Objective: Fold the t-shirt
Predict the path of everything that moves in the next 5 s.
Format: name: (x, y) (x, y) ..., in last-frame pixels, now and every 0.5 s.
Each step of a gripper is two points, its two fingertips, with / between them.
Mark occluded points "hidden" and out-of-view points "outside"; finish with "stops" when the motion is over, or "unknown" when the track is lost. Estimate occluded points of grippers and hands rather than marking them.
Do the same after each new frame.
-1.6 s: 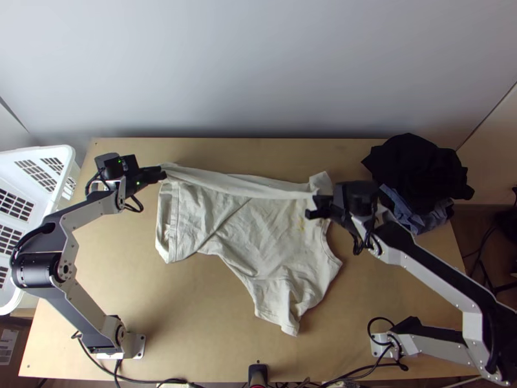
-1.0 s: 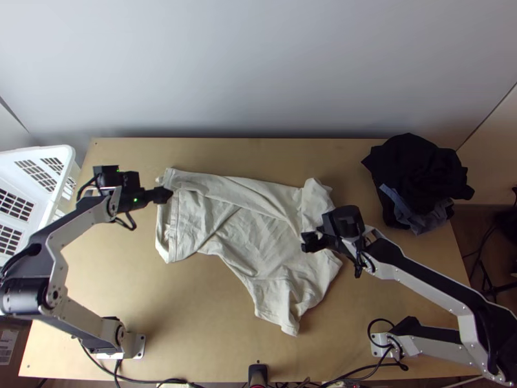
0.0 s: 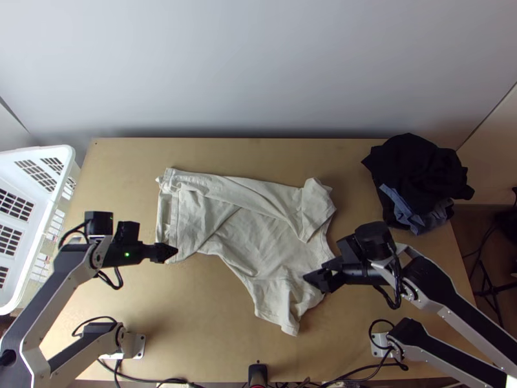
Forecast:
cream t-shirt: (252, 232) (252, 232) (252, 232) (252, 232) (252, 232) (252, 231) (252, 228) (251, 219) (252, 211) stops
robot's left gripper: (159, 252)/(178, 252) (163, 254)/(183, 254) (169, 250)/(189, 248) (170, 246)/(190, 245) (172, 244)/(192, 243) (176, 241)/(182, 241) (169, 231)/(169, 231) (161, 209)/(161, 209) (160, 197)/(160, 197) (155, 200)/(171, 192) (145, 208)/(163, 200)
robot's right gripper: (301, 279)/(321, 266) (299, 296)/(318, 281) (295, 322)/(311, 304) (281, 343)/(296, 322) (286, 325)/(287, 323) (284, 319)/(284, 318) (285, 296)/(285, 296) (303, 225)/(303, 225) (320, 182)/(320, 182) (313, 187)/(313, 187) (307, 184)/(307, 184)

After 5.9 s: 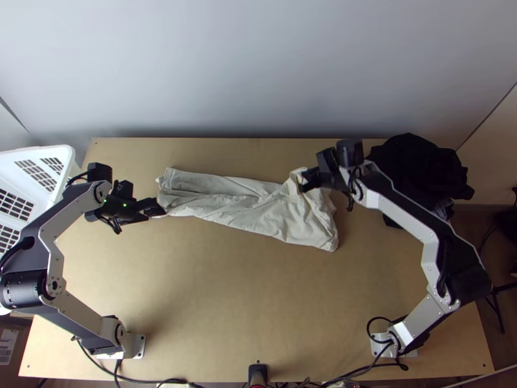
cream t-shirt: (254, 206) (253, 207) (252, 207) (251, 208) (251, 208) (252, 209) (243, 209) (246, 209) (249, 210) (256, 210) (268, 211)
robot's left gripper: (147, 220)/(165, 214) (146, 222)/(164, 215) (142, 217)/(158, 207) (143, 204)/(155, 191) (164, 192)/(175, 179) (168, 193)/(168, 192) (153, 196)/(153, 196) (143, 195)/(143, 195) (181, 193)/(181, 192) (228, 193)/(228, 193) (268, 195)/(268, 195)
robot's right gripper: (302, 173)/(302, 173) (303, 209)/(303, 209) (290, 239)/(309, 222) (287, 240)/(309, 223) (291, 239)/(314, 223) (295, 236)/(317, 222) (300, 234)/(323, 221) (302, 232)/(325, 220) (301, 233)/(324, 221) (310, 236)/(333, 224) (316, 240)/(339, 230)

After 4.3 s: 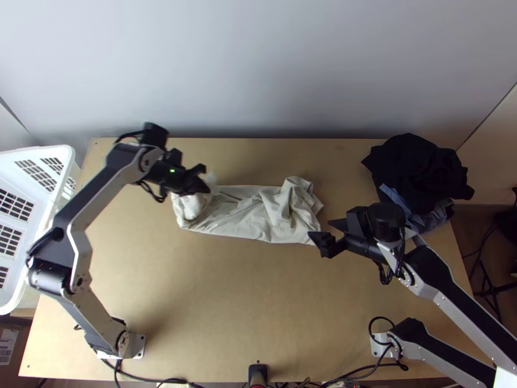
cream t-shirt: (251, 210) (263, 211) (273, 211) stops
robot's left gripper: (210, 193)/(210, 193) (255, 196)/(255, 196) (285, 191)/(285, 191) (298, 190)/(318, 185) (308, 185)/(329, 174) (286, 189)/(303, 185) (281, 199)/(281, 199) (286, 225)/(286, 225) (287, 202)/(287, 202) (265, 188)/(275, 188) (217, 198)/(226, 197)
robot's right gripper: (306, 234)/(328, 222) (316, 239)/(339, 229) (316, 242)/(339, 232) (315, 247)/(336, 238) (313, 248)/(334, 240) (312, 247)/(333, 239) (310, 247)/(331, 239) (311, 247)/(332, 240) (309, 247)/(330, 239) (319, 245)/(341, 240) (317, 239)/(340, 237)

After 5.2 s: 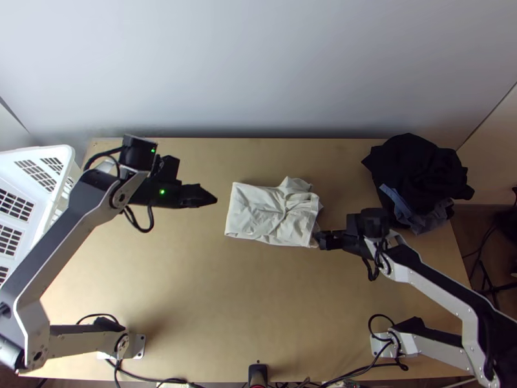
cream t-shirt: (274, 213) (274, 213) (268, 211) (270, 201) (312, 163) (367, 124) (419, 136) (429, 155) (429, 158) (432, 160) (433, 161)
robot's left gripper: (206, 202)/(215, 202) (195, 206)/(205, 205) (185, 212)/(195, 212) (162, 220)/(171, 219) (155, 237)/(167, 235) (152, 243)/(164, 241) (150, 248)/(162, 247) (146, 252)/(158, 252) (145, 257)/(157, 256) (142, 253)/(154, 252) (136, 251)/(149, 250)
robot's right gripper: (310, 234)/(332, 232) (297, 228)/(316, 229) (276, 219)/(293, 219) (282, 208)/(285, 208) (310, 162)/(315, 161) (372, 108)/(377, 108) (428, 120)/(433, 121) (436, 167)/(441, 168) (430, 179)/(437, 180) (422, 183)/(453, 189) (398, 213)/(431, 214)

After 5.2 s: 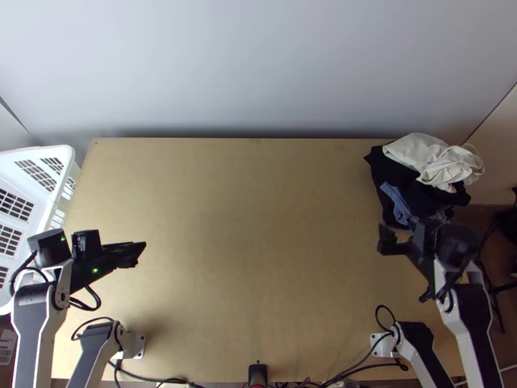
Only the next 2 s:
robot's left gripper: (134, 245)/(147, 245) (122, 233)/(141, 233) (118, 237)/(142, 238) (118, 237)/(143, 240) (123, 237)/(148, 241)
robot's right gripper: (377, 224)/(409, 223) (366, 219)/(397, 216) (367, 227)/(398, 222) (369, 235)/(400, 230) (372, 239)/(402, 237)

